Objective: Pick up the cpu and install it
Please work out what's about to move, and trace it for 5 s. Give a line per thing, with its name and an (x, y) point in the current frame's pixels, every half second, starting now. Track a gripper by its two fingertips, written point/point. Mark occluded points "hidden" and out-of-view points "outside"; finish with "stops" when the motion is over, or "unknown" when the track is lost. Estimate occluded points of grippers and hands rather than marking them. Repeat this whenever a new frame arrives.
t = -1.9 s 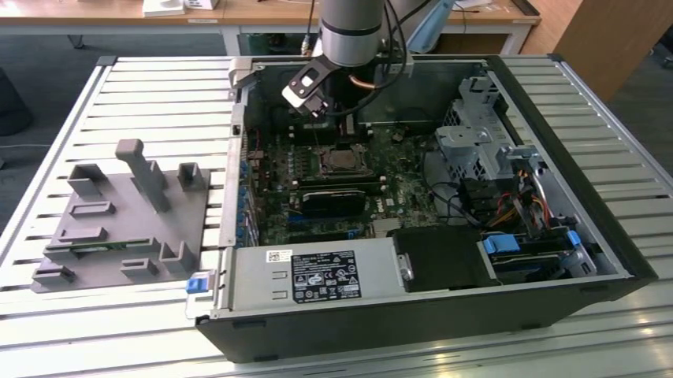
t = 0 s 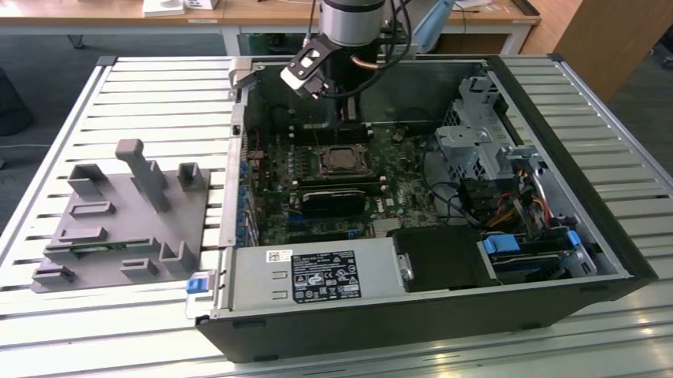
gripper: (343, 143)/(343, 143) (344, 138)/(344, 138) (344, 134)/(344, 133) (344, 128)/(344, 128) stops

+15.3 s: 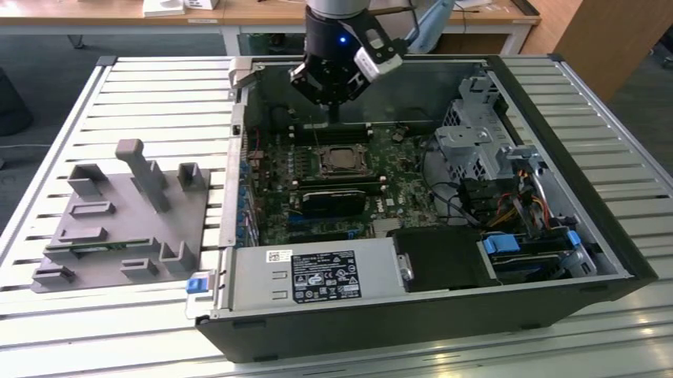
metal CPU socket lever: (317, 138) (317, 138) (317, 138) (317, 138) (317, 138) (317, 138) (317, 138) (317, 138) (319, 138) (325, 138) (332, 138)
gripper: (332, 129)/(332, 129) (329, 132)/(329, 132) (323, 134)/(322, 134) (318, 136)/(318, 136) (311, 138)/(311, 138) (308, 139)/(308, 140) (306, 138)/(306, 138) (306, 136)/(305, 136) (309, 134)/(308, 134) (316, 133)/(316, 133) (321, 133)/(321, 133)

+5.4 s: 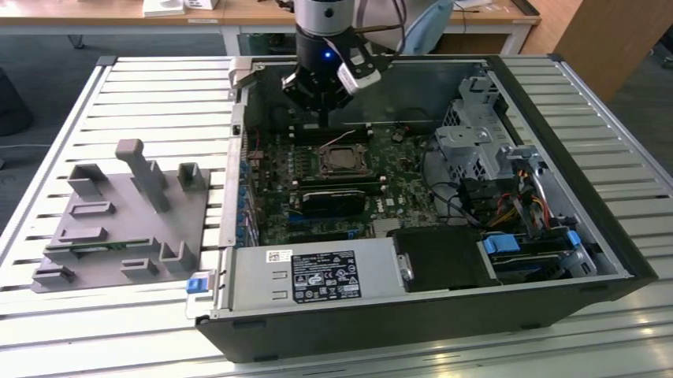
gripper: (323, 132)/(322, 132) (324, 132)/(323, 132) (324, 133)/(323, 133) (325, 134)/(325, 134) (329, 135)/(329, 135) (332, 136)/(332, 136) (336, 138)/(336, 138) (337, 140)/(337, 140) (338, 140)/(338, 140) (341, 141)/(340, 141) (344, 141)/(344, 141)

